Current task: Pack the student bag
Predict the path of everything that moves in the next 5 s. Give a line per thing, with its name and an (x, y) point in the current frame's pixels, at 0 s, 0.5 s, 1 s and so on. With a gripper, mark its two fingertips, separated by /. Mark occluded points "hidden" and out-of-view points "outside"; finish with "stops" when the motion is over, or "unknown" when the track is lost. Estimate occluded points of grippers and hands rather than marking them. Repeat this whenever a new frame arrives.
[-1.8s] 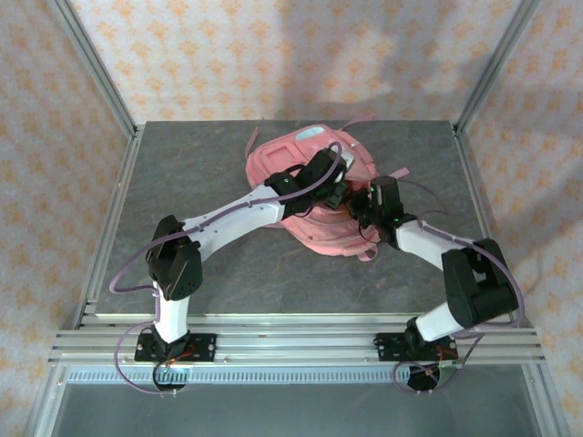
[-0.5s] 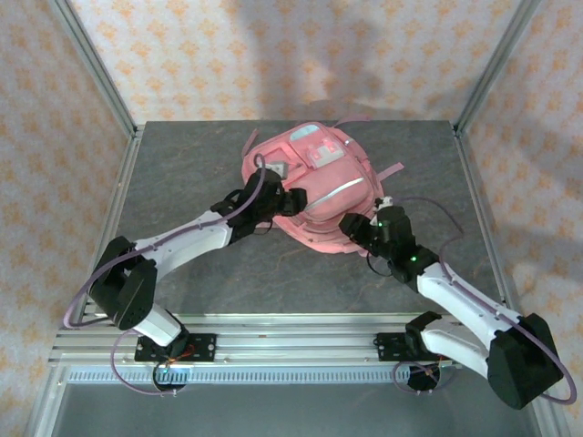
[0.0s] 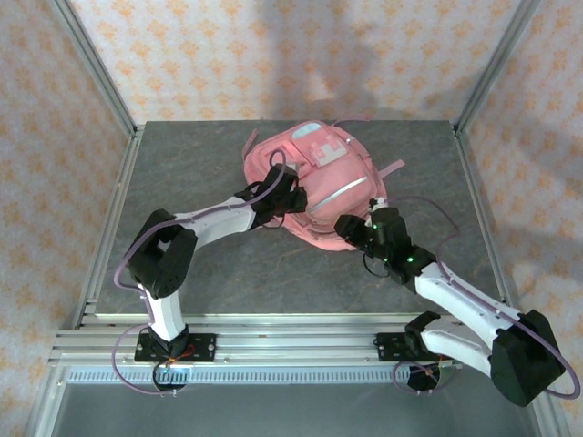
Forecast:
pink backpack: (315, 184) (318, 188) (318, 190) (319, 190) (317, 191) (310, 192) (303, 194) (301, 195) (300, 194) (300, 192) (301, 185)
robot's left gripper: (301, 197)/(303, 197) (302, 199)/(302, 199) (302, 203)/(302, 203) (305, 201)/(305, 201) (305, 202)/(305, 202) (298, 206)/(298, 206) (265, 182)/(268, 181) (255, 213)/(265, 209) (266, 222)/(273, 218) (261, 210)/(261, 210) (252, 184)/(252, 184)
robot's right gripper: (337, 221)/(344, 225) (313, 224)/(322, 227) (308, 227)/(316, 230) (308, 231)/(315, 234) (315, 234)/(315, 234) (356, 229)/(356, 229) (303, 234)/(303, 234) (286, 235)/(286, 235) (284, 234)/(284, 234) (310, 232)/(310, 232) (293, 236)/(295, 236)

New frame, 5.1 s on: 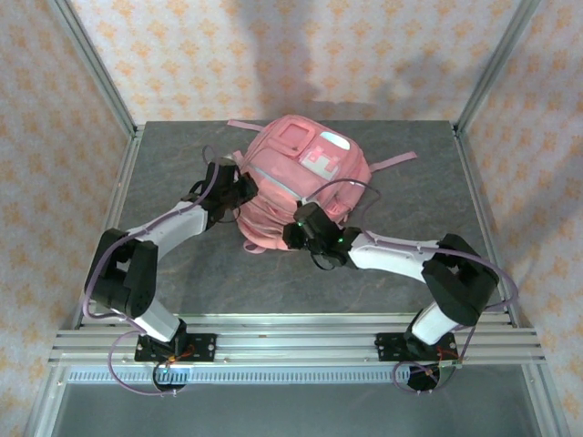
robot's left gripper: (254, 185)/(254, 185) (268, 193)/(268, 193) (269, 194)/(269, 194) (274, 194)/(274, 194) (274, 194)/(274, 194) (271, 197)/(271, 197) (261, 187)/(261, 187) (255, 205)/(265, 199) (277, 208)/(277, 208) stops
robot's right gripper: (287, 231)/(292, 231) (281, 224)/(293, 225) (289, 214)/(301, 216) (291, 218)/(302, 220) (290, 213)/(290, 213) (312, 224)/(312, 224) (309, 227)/(309, 227) (281, 226)/(281, 226) (282, 227)/(282, 227) (314, 212)/(314, 212) (299, 212)/(310, 212)

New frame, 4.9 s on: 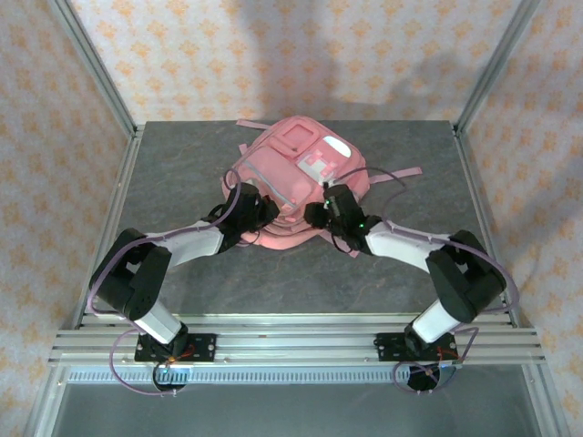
robot's left gripper: (276, 207)/(276, 207) (277, 207)/(277, 207) (276, 207)/(276, 207) (274, 207)/(274, 207) (275, 206)/(275, 206) (274, 206)/(274, 206) (274, 204)/(274, 204) (239, 195)/(264, 184) (171, 181)/(206, 170) (154, 231)/(185, 218) (158, 210)/(191, 200)
robot's right gripper: (308, 210)/(316, 211) (290, 221)/(304, 217) (284, 216)/(295, 211) (282, 218)/(284, 217) (280, 219)/(285, 217) (286, 217)/(286, 217) (299, 209)/(303, 209) (318, 188)/(349, 192) (377, 164)/(410, 177) (423, 214)/(452, 234) (407, 202)/(437, 215)

